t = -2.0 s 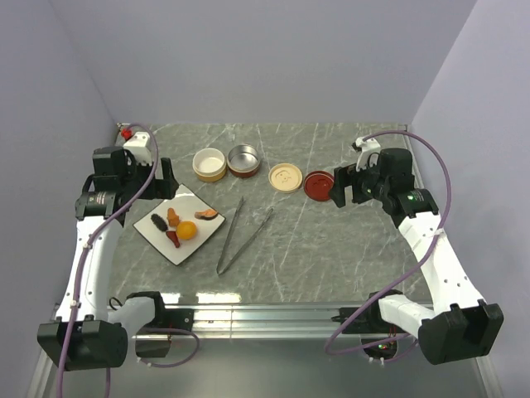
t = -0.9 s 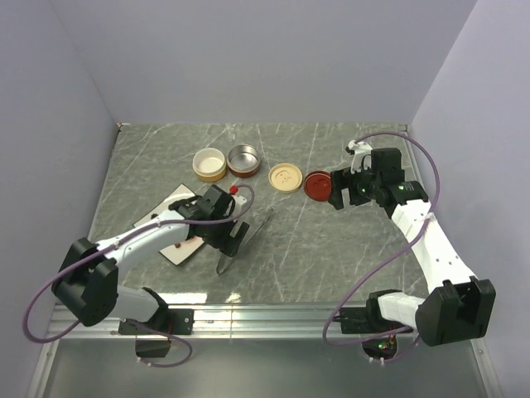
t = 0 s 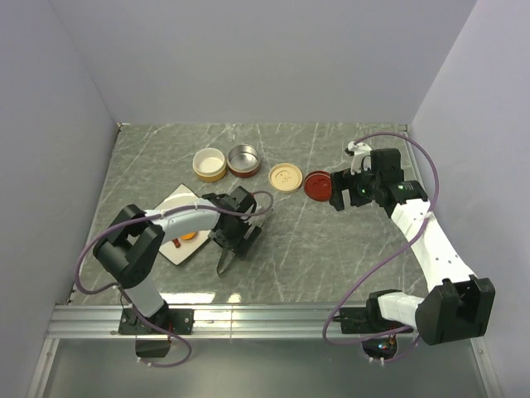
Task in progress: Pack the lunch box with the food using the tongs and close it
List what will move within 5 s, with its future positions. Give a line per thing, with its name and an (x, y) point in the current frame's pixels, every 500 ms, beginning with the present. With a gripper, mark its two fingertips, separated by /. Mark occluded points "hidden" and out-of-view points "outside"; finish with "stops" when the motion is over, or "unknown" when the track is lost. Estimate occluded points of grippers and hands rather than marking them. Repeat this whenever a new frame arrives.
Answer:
metal tongs: (240, 235) (240, 235) (246, 229) (251, 227) (255, 226) (255, 226) (257, 228) (242, 234) (243, 228) (235, 209) (241, 210)
robot's left gripper: (223, 245)/(244, 258) (226, 239)/(246, 251) (237, 228)/(256, 240) (244, 223)/(264, 237) (245, 223)/(265, 238) (245, 225)/(265, 240) (248, 228)/(264, 241) (232, 234)/(244, 248) (236, 217)/(247, 236) (227, 202)/(239, 217) (236, 207)/(244, 218)
robot's right gripper: (330, 201)/(355, 193) (332, 200)/(358, 191) (334, 199)/(359, 191) (334, 200)/(360, 191) (335, 202)/(361, 193) (336, 201)/(362, 193) (336, 201)/(362, 193) (336, 201)/(363, 192) (335, 201)/(360, 192) (330, 202)/(354, 190) (298, 208)/(310, 184)

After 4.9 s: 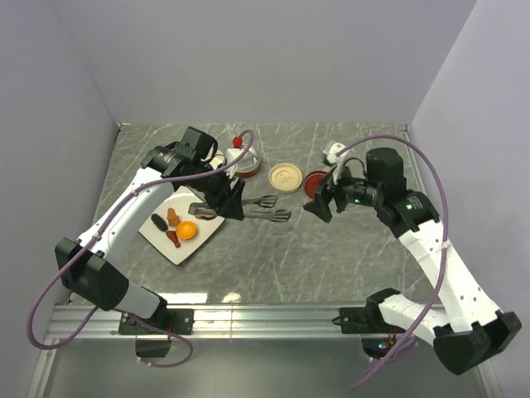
metal tongs: (241, 210) (241, 211) (240, 212) (240, 213) (238, 214) (230, 214) (192, 211) (163, 213) (156, 223) (152, 220) (152, 217)
robot's left gripper: (235, 206)/(244, 217) (239, 210)/(245, 218) (240, 213)/(246, 220) (241, 217)/(245, 223) (241, 217)/(244, 223) (229, 213)/(233, 217) (181, 199)/(189, 204) (157, 218)/(166, 226) (152, 221)/(159, 230) (149, 219)/(155, 228) (148, 214)/(154, 224)
robot's right gripper: (303, 206)/(317, 183) (278, 223)/(283, 197) (262, 233)/(263, 207) (260, 226)/(261, 215) (260, 225)/(260, 217) (261, 222)/(265, 195) (294, 199)/(308, 172) (298, 206)/(311, 181) (297, 208)/(310, 183) stops

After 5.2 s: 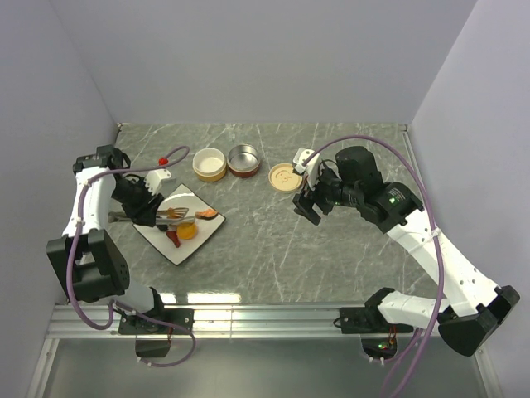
metal tongs: (152, 217) (153, 218) (153, 219) (156, 201) (166, 176) (179, 162) (187, 162) (185, 169) (185, 168) (184, 163) (182, 157)
round orange food piece: (186, 231) (188, 230) (192, 228) (197, 203) (202, 172) (208, 156) (213, 156) (212, 163) stops
robot's left gripper: (149, 215)/(155, 224) (151, 219)/(155, 226) (153, 223)/(154, 224) (156, 205)/(157, 206) (169, 176)/(170, 176) (179, 166)/(181, 166) (188, 164)/(190, 164) (188, 172)/(189, 172) (188, 172)/(190, 172) (184, 172)/(194, 176) (178, 159)/(189, 163)

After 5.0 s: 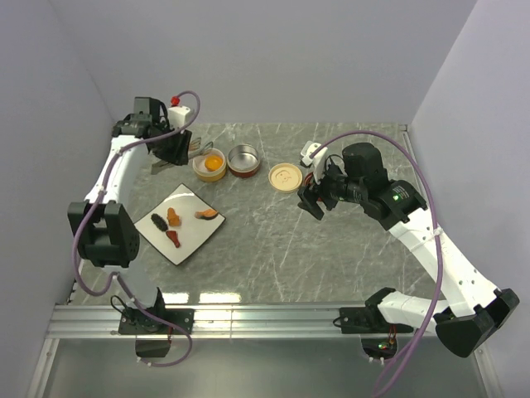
metal tongs: (182, 157) (173, 193) (172, 210) (173, 211) (175, 214) (171, 215) (166, 216) (170, 215) stops
robot's left gripper: (176, 157)/(188, 162) (170, 189)/(178, 199) (169, 207)/(176, 218) (168, 207)/(174, 219) (172, 213)/(176, 222) (170, 213)/(173, 220) (162, 214)/(168, 225) (169, 210)/(175, 222) (171, 210)/(176, 221) (173, 213)/(176, 220) (174, 216)/(176, 220)

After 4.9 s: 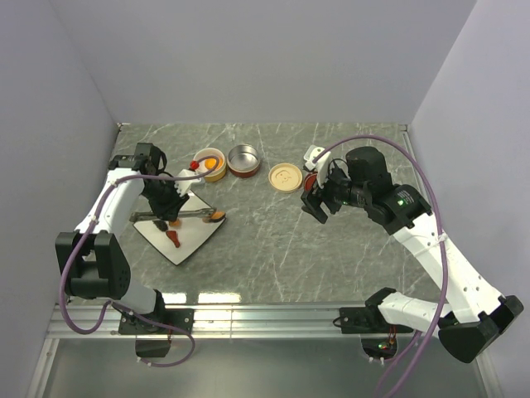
metal tongs: (174, 215) (173, 213) (178, 211) (181, 214) (181, 218) (181, 221) (181, 223) (181, 225) stops
robot's left gripper: (174, 215)/(176, 220) (167, 209)/(173, 220) (175, 207)/(181, 220) (177, 210)/(183, 223) (178, 216)/(185, 228) (177, 219)/(183, 229) (176, 220)/(182, 231) (176, 224)/(182, 234) (175, 223)/(182, 234) (178, 225)/(185, 236) (178, 226)/(185, 237)

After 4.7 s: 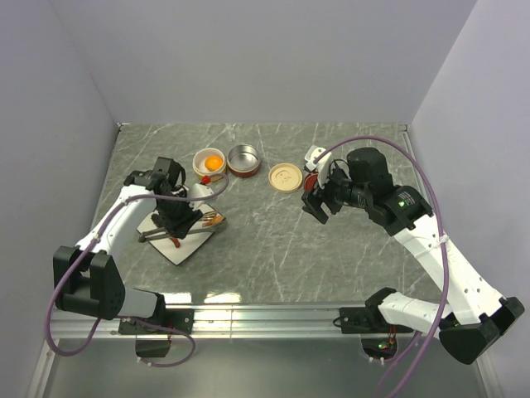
metal tongs: (183, 228) (183, 228) (183, 228) (183, 223) (184, 202) (186, 178) (186, 161) (177, 159) (168, 157) (157, 171) (157, 194)
salmon slice: (213, 220) (213, 220) (214, 220) (214, 215) (214, 191) (212, 169) (210, 154) (209, 157) (208, 160) stops
robot's left gripper: (178, 226)/(185, 237) (178, 227)/(184, 236) (179, 227)/(184, 235) (179, 225)/(184, 232) (181, 198)/(187, 205) (182, 162)/(189, 167) (182, 162)/(190, 168) (181, 162)/(191, 169) (177, 158)/(189, 165) (146, 186)/(162, 193) (143, 222)/(161, 226)

